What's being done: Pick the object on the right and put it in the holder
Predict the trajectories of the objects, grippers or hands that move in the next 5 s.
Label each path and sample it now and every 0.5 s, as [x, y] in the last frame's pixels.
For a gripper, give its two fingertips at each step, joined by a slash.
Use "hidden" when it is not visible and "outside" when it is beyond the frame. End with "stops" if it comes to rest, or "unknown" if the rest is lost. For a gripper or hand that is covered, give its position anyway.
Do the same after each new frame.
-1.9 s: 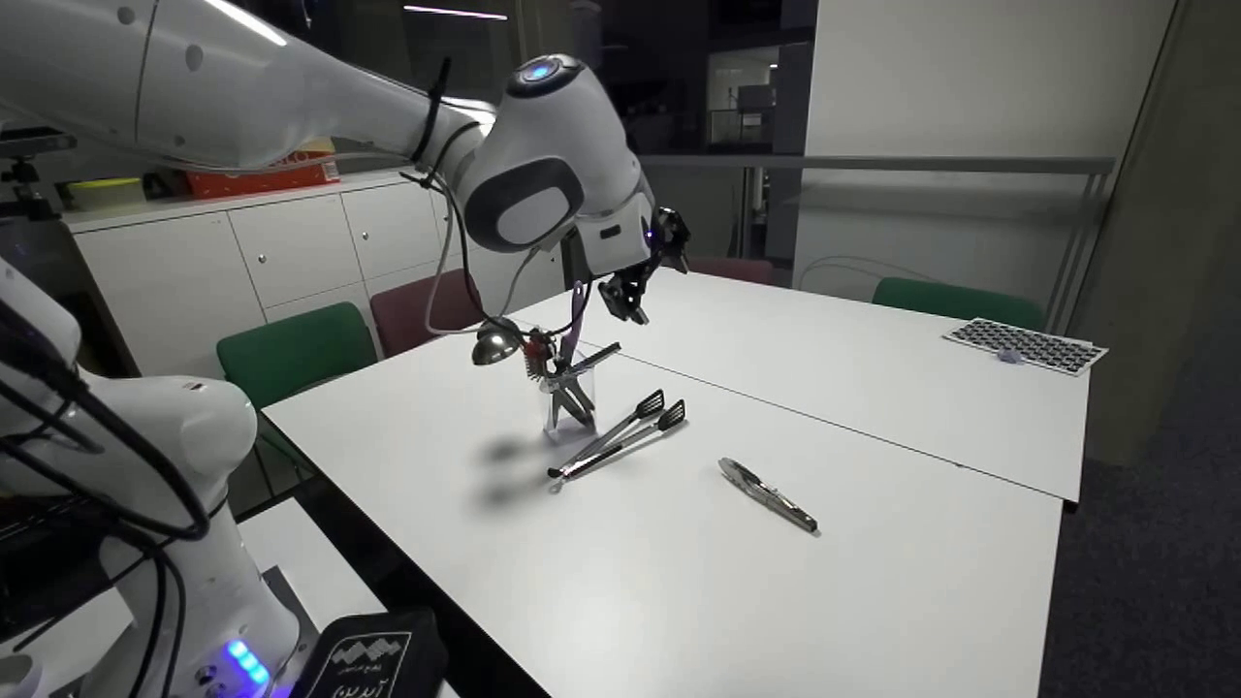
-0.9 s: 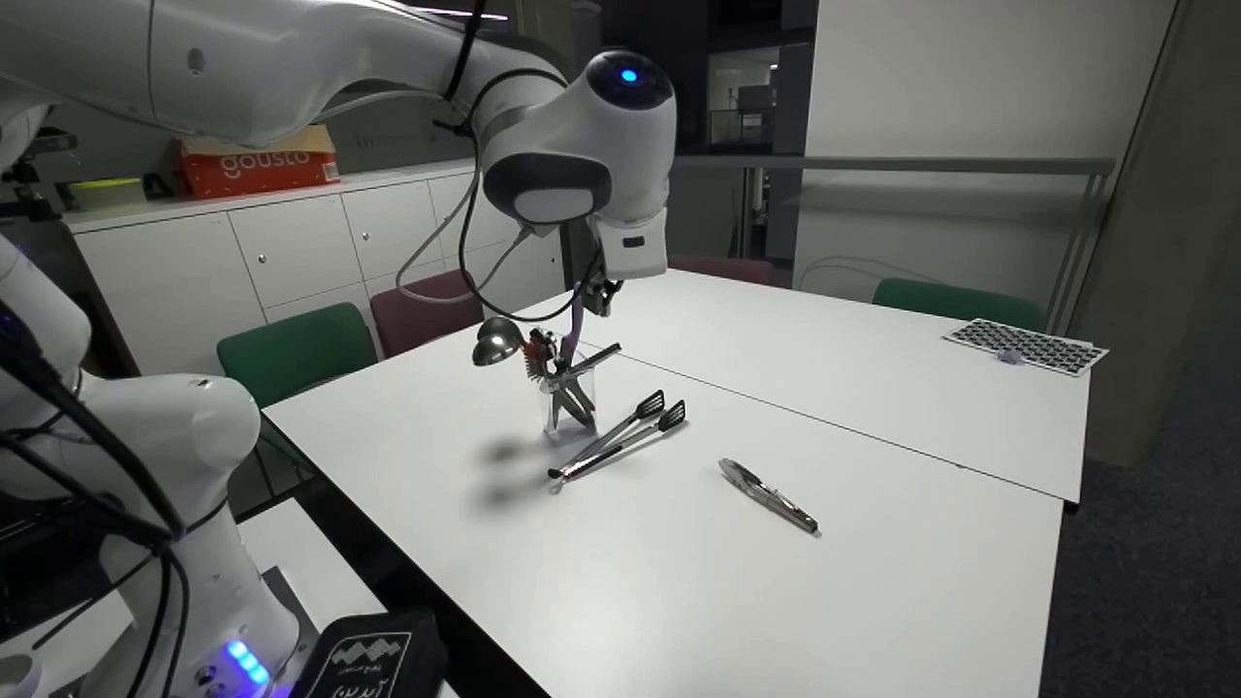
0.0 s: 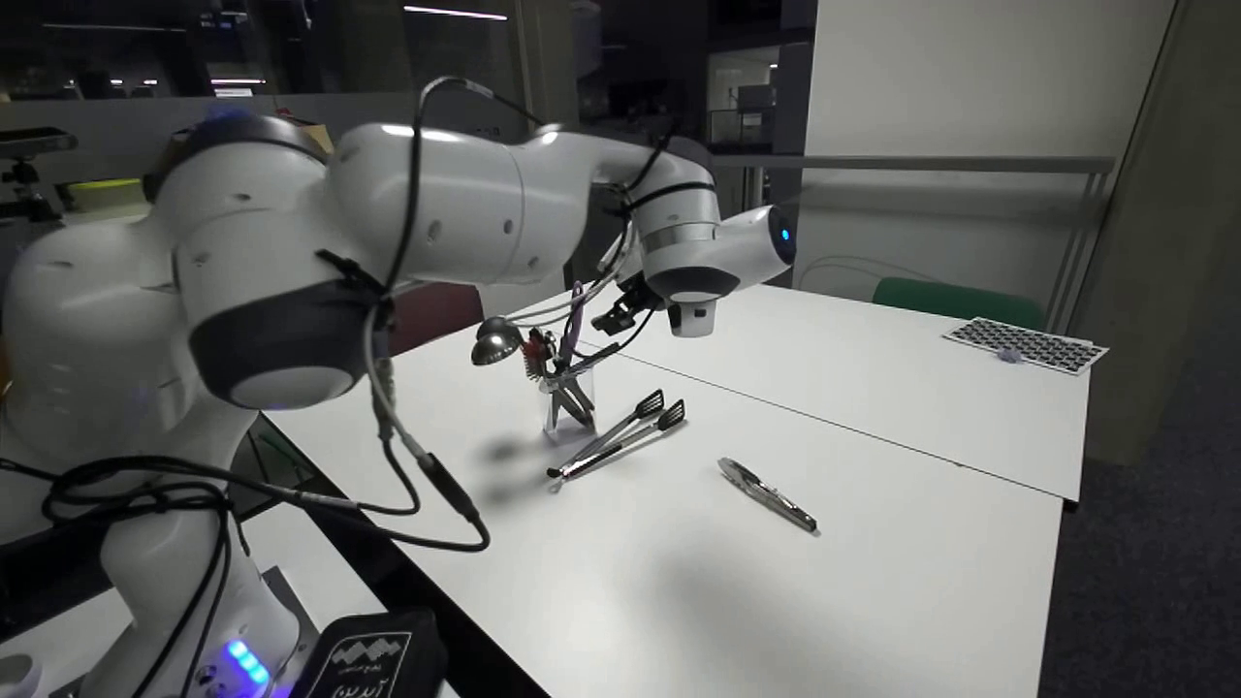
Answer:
gripper: [596, 329]/[621, 294] [634, 309]/[661, 280] [681, 324]/[711, 300] [670, 350]/[699, 331] [643, 361]/[668, 346] [624, 364]/[644, 350] [609, 358]/[624, 342] stops

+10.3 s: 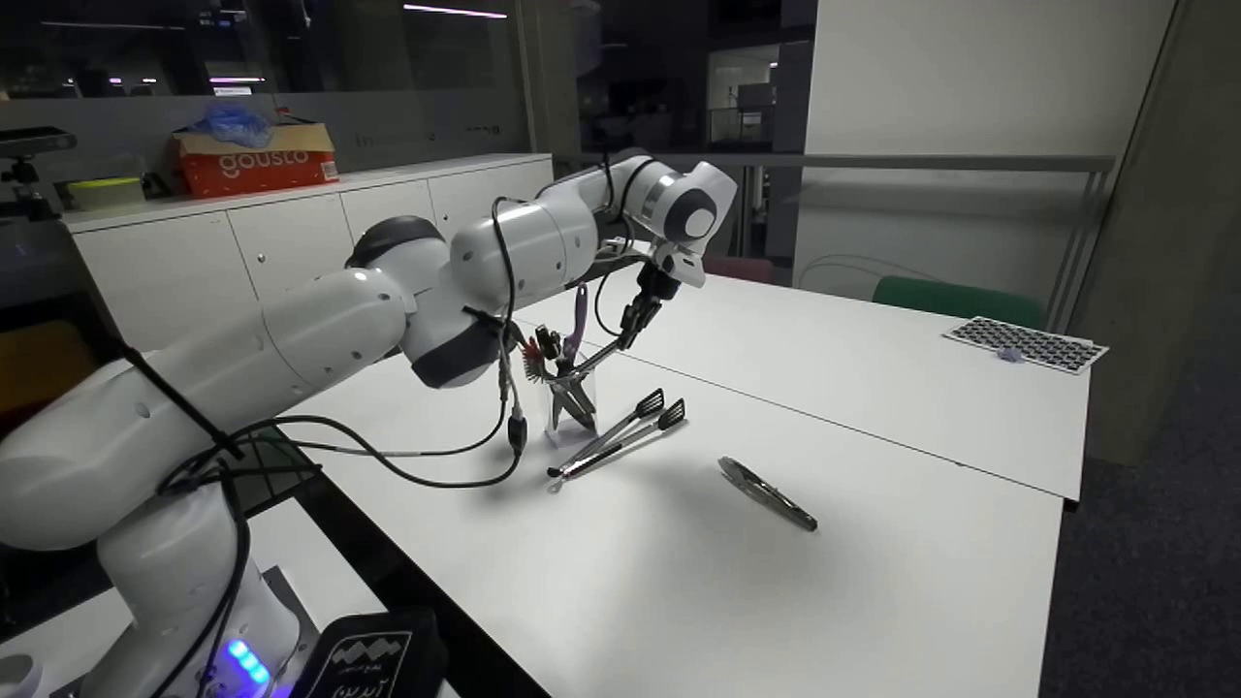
small metal tongs: [589, 363] [593, 359] [596, 355] [595, 355] [588, 360] [578, 366] [566, 376] [562, 381] stops
gripper: [620, 353]/[625, 352] [621, 344]/[625, 342] [623, 334]/[626, 332] [622, 339]/[625, 338] [613, 342]/[616, 340] [598, 350]/[601, 348] [586, 361]/[589, 359] [579, 369]/[584, 366] [573, 365]/[586, 358] [561, 319]/[575, 306] [547, 284]/[565, 267]

